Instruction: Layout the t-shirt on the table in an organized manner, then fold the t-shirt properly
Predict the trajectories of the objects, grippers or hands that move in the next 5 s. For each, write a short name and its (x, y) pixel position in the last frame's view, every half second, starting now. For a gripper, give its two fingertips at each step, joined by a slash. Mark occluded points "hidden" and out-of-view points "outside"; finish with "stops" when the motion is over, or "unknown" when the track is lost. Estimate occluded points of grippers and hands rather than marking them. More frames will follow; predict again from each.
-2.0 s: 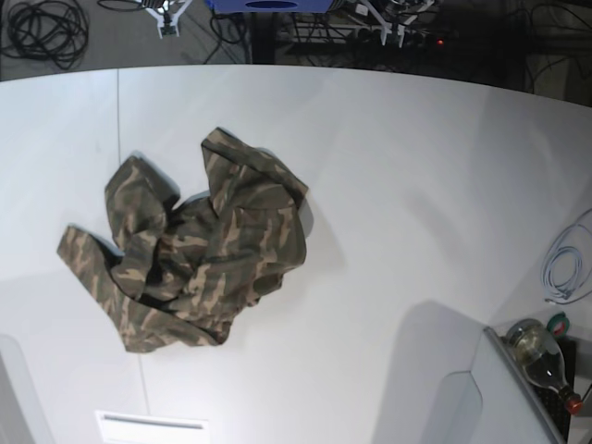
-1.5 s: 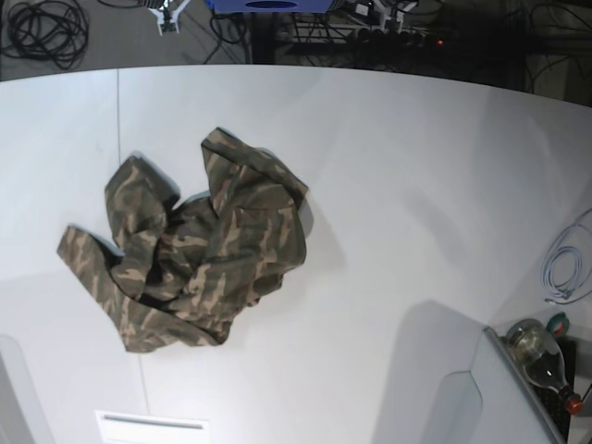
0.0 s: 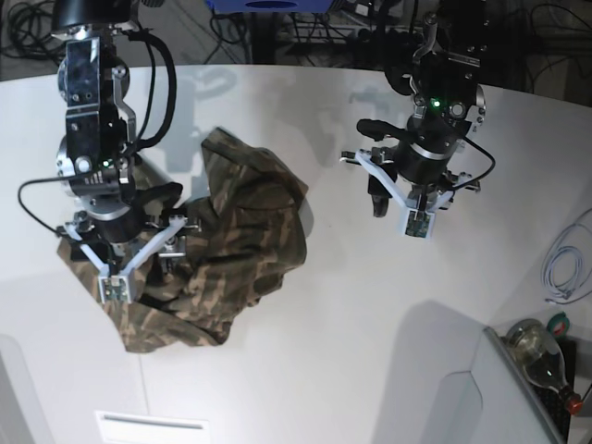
camouflage t-shirt: (195, 248) (194, 248) (187, 246) (172, 241) (208, 229) (255, 233) (269, 235) (275, 237) (287, 238) (297, 230) (304, 223)
robot's left gripper: (405, 214)/(384, 210) (374, 174)/(374, 174) (248, 178)/(248, 178) (298, 238)/(298, 238) (309, 251)/(308, 251) (349, 254)/(348, 254) (386, 285)/(386, 285) (314, 208)/(313, 208) (354, 203)/(354, 203) (443, 228)/(443, 228) (358, 219)/(357, 219)
robot's right gripper: (166, 274)/(119, 273) (145, 267)/(144, 267) (74, 250)/(73, 250) (54, 236)/(53, 236) (128, 196)/(126, 196) (98, 169)/(97, 169) (187, 135)/(163, 141) (231, 241)/(195, 256) (198, 276)/(191, 278) (137, 268)/(136, 269) (113, 242)/(112, 242)

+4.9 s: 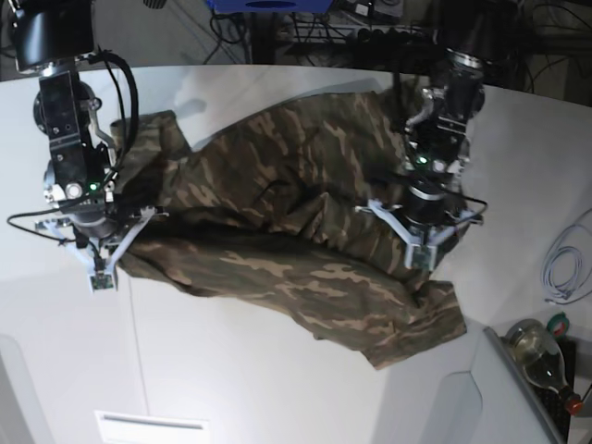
camouflage t-shirt: (303, 226) (305, 213) (366, 203) (366, 201) (320, 196) (261, 191) (248, 190) (248, 189) (245, 186) stops
robot's left gripper: (408, 251)/(408, 251) (395, 200)/(395, 200) (451, 248)/(451, 248) (486, 164)/(485, 164) (498, 201)/(498, 201) (460, 185)/(459, 185) (479, 168)/(479, 168) (520, 136)/(493, 143) (514, 121)/(487, 127) (510, 114)/(483, 121) (501, 110)/(474, 115)
robot's right gripper: (113, 249)/(111, 249) (106, 189)/(104, 189) (207, 259)/(166, 265) (253, 243)/(222, 251) (150, 238)/(148, 238) (50, 207)/(48, 206) (73, 214)/(29, 205) (89, 122)/(51, 111) (88, 123)/(86, 123) (89, 133)/(47, 127) (89, 110)/(88, 110)

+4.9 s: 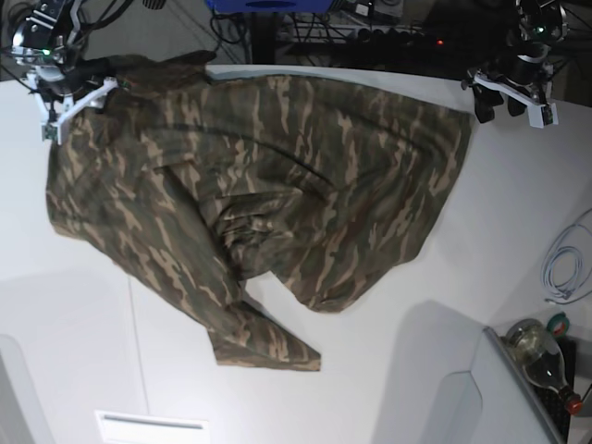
camouflage t-shirt: (243, 186) (241, 182) (241, 182) (232, 221) (220, 281) (217, 425) (219, 332) (216, 287) (233, 266) (262, 248) (262, 248)
robot's left gripper: (509, 113)/(482, 118) (490, 105)/(463, 111) (460, 112)/(434, 118) (442, 140)/(441, 141) (406, 312)/(404, 312) outside (426, 333)/(424, 333) (396, 207)/(395, 207) (399, 196)/(398, 196) (492, 206)/(467, 206) (438, 203)/(437, 203)
robot's right gripper: (102, 110)/(75, 105) (89, 110)/(88, 110) (90, 109)/(89, 109) (87, 110)/(86, 110) (59, 292)/(58, 292) outside (21, 300)/(20, 300) (66, 199)/(65, 199) (47, 188)/(23, 180) (82, 238)/(53, 239) (140, 248)/(139, 248)

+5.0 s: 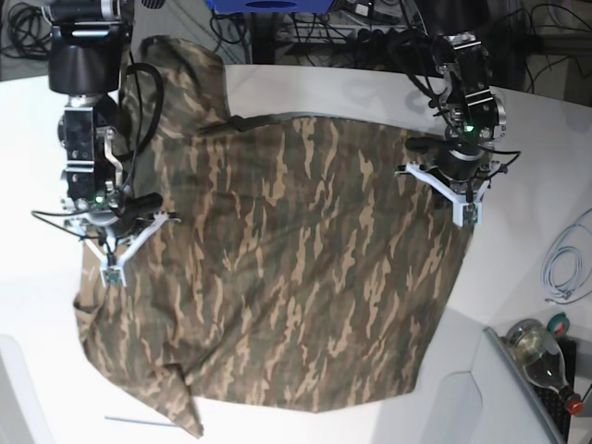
camouflage t-shirt: (262, 248) (256, 247) (253, 246) (251, 244) (250, 243) (248, 242) stops
robot's left gripper: (438, 203)/(437, 203) (457, 186)/(457, 186) (458, 183)/(458, 183) (464, 179)/(464, 179) (483, 152)/(483, 152) (489, 147)/(489, 147) (532, 118)/(514, 128) (499, 138)/(476, 152) (464, 152)/(463, 153) stops
robot's right gripper: (140, 248)/(139, 248) (90, 227)/(89, 227) (34, 228)/(33, 228) (62, 181)/(61, 181) (71, 171)/(71, 171) (60, 164)/(59, 164) (63, 180)/(53, 179) (77, 145)/(48, 142) (89, 110)/(58, 100) (112, 107)/(88, 103) (89, 103)/(89, 103)

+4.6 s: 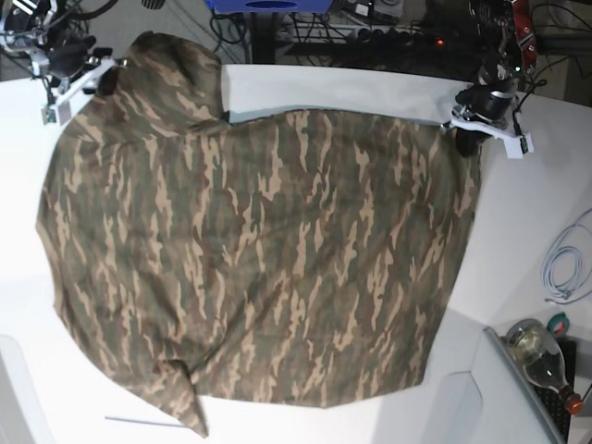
camouflage t-shirt: (246, 241) (245, 240) (245, 238) (244, 237) (243, 237) (240, 257) (237, 282) (237, 289) stops
robot's left gripper: (464, 150)/(463, 150) (468, 157)/(467, 157) (467, 155)/(466, 155) (467, 154)/(466, 155) (477, 179)/(476, 179) (461, 228)/(461, 228) (463, 225)/(462, 226) (463, 255)/(462, 256) (453, 258)/(453, 259) (469, 254)/(440, 275) (518, 190)/(476, 211)
robot's right gripper: (108, 97)/(95, 95) (87, 104)/(87, 104) (112, 103)/(84, 101) (108, 89)/(107, 89) (75, 115)/(74, 115) (78, 202)/(78, 202) (70, 236)/(70, 236) (84, 265)/(83, 265) (82, 266)/(82, 265) (70, 284)/(38, 272) (85, 196)/(60, 176)

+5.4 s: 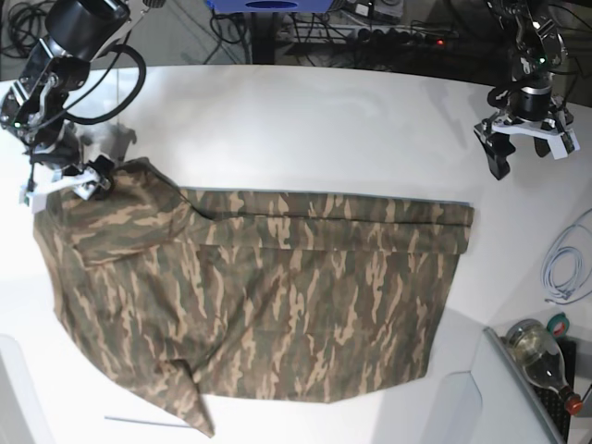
robot's left gripper: (536, 158)/(497, 177) (533, 157)/(495, 176) (531, 157)/(492, 176) (530, 142)/(490, 160) (527, 140)/(488, 158) (487, 188)/(457, 206) (476, 206)/(455, 218) (476, 207)/(455, 219) (467, 209)/(461, 213) (463, 212)/(461, 212) (462, 211)/(461, 212)
robot's right gripper: (100, 199)/(75, 179) (85, 196)/(85, 196) (99, 267)/(98, 267) (110, 327)/(108, 326) (146, 292)/(107, 291) (135, 231)/(96, 226) (120, 234)/(87, 222) (119, 234)/(86, 222) (119, 234)/(86, 222) (98, 229)/(68, 213) (59, 192)/(46, 163)

